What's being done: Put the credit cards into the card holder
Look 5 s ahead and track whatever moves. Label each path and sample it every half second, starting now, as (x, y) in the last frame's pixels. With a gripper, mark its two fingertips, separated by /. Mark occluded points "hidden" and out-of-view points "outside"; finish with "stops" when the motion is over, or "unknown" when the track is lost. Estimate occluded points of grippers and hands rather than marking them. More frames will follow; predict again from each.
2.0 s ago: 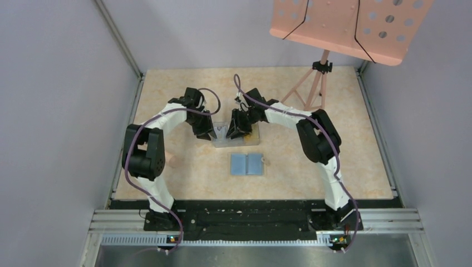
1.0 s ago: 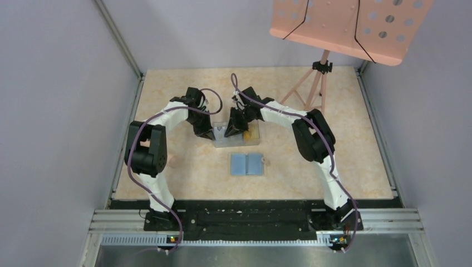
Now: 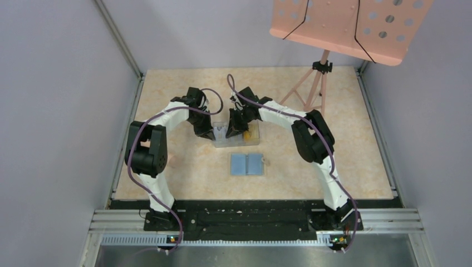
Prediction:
robot's left gripper: (214, 139)/(214, 139) (214, 139)/(214, 139) (218, 144)/(218, 143) (219, 145)/(219, 145) stops

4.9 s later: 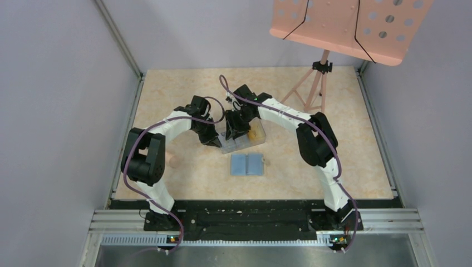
robot's left gripper: (221, 146)/(221, 146) (221, 146)/(221, 146) (220, 147)/(223, 146) (223, 138)/(223, 138) (222, 136)/(222, 136) (225, 142)/(225, 142) (227, 143)/(227, 143) (229, 143)/(229, 143) (229, 143)/(233, 143) (223, 133)/(227, 132) (223, 137)/(223, 137)

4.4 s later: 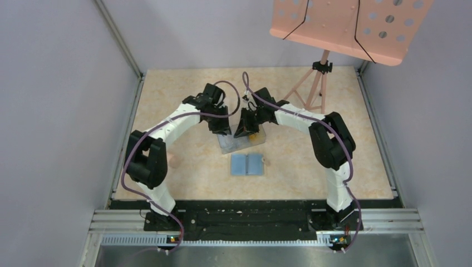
silver credit card: (236, 136) (236, 136) (236, 136) (236, 136) (235, 135) (233, 132) (235, 124) (237, 126) (239, 129) stops
robot's left gripper: (227, 134)/(230, 133) (222, 137)/(224, 136) (224, 142)/(224, 142) (225, 143)/(225, 143) (226, 144)/(226, 144) (219, 129)/(228, 128) (226, 128)/(233, 123) (232, 129)/(235, 126) (236, 129)/(236, 129) stops

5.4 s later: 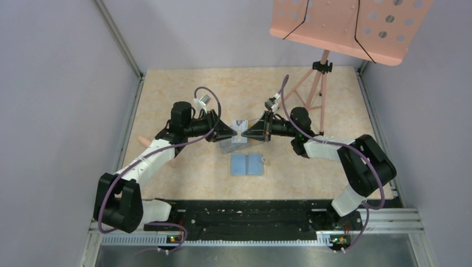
silver credit card: (240, 131) (249, 154) (252, 164) (250, 164) (248, 164) (247, 163) (246, 161) (246, 160) (246, 164) (246, 167) (246, 169)
robot's left gripper: (234, 135)/(236, 133) (225, 165)/(226, 165) (224, 169)/(224, 169) (227, 166)/(227, 166) (228, 166)/(228, 166) (230, 167)/(230, 167) (231, 168)/(231, 168) (230, 168)/(230, 168) (230, 168)/(230, 168) (234, 168)/(234, 168) (235, 168)/(235, 168)
robot's right gripper: (242, 133)/(242, 133) (254, 160)/(254, 160) (254, 164)/(254, 164) (253, 165)/(253, 165) (250, 165)/(250, 165) (248, 164)/(248, 164) (247, 164)/(247, 164) (247, 163)/(247, 163) (247, 165)/(247, 165) (247, 171)/(247, 172) (246, 171)/(247, 171)

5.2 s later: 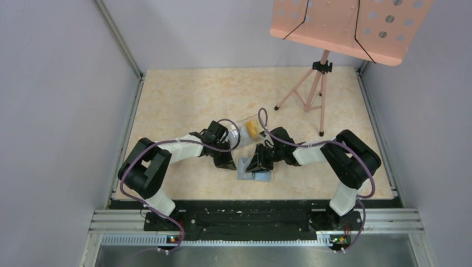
silver credit card: (246, 169) (250, 170) (248, 171) (251, 170) (253, 169) (256, 169) (246, 167) (241, 167) hidden hidden hidden
robot's left gripper: (236, 169)/(236, 169) (237, 170)/(237, 170) (234, 172)/(238, 171) (235, 176)/(244, 171) (240, 175)/(248, 170) (249, 165)/(255, 162) (245, 165)/(245, 165) (237, 164)/(242, 163) (252, 168)/(258, 166) (255, 168)/(260, 167) (253, 168)/(253, 168)
robot's right gripper: (246, 170)/(248, 171) (249, 168)/(257, 169) (249, 173)/(251, 174) (259, 171)/(261, 171) (265, 176)/(265, 176) (264, 176)/(264, 176) (265, 172)/(266, 172) (266, 169)/(267, 169) (264, 166)/(265, 166) (267, 159)/(268, 159) (262, 159)/(262, 159)

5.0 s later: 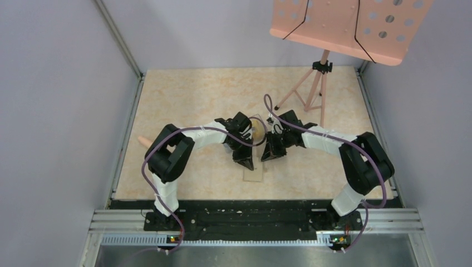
robot's right gripper: (262, 159)/(262, 159) (262, 162)/(262, 162) (267, 155)/(267, 155) (273, 170)/(273, 170) (266, 171)/(266, 171) (261, 170)/(261, 170) stops

